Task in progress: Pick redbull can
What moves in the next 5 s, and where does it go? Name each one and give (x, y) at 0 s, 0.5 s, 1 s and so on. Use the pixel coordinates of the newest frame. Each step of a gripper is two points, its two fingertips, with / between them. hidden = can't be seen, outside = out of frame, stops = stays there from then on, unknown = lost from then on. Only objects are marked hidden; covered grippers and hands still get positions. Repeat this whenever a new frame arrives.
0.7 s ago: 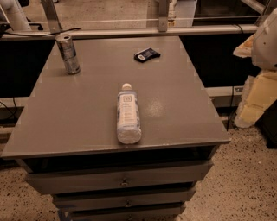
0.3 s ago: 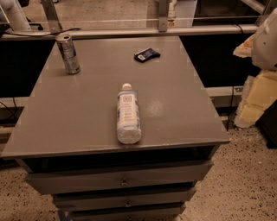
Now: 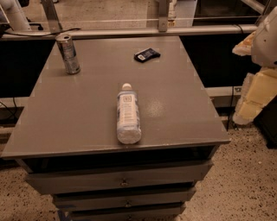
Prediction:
robot gripper with yellow fingers: (239, 121)/(234, 51) (209, 102)/(215, 46) (189, 92)/(202, 43) (174, 86)/(192, 42) (153, 77)/(177, 39) (130, 66)/(159, 36) (115, 57)/(148, 32) (108, 56)/(140, 31) (107, 71)/(131, 38) (105, 84)/(121, 46) (93, 90)/(110, 53)

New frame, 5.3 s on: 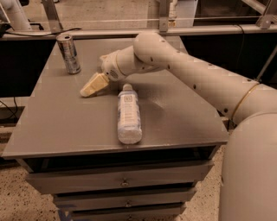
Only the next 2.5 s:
robot gripper with yellow fingers: (83, 94)/(101, 58) (67, 89)/(88, 56) (53, 81)/(77, 51) (57, 73)/(76, 49) (62, 65)/(75, 48) (64, 60)/(75, 47)

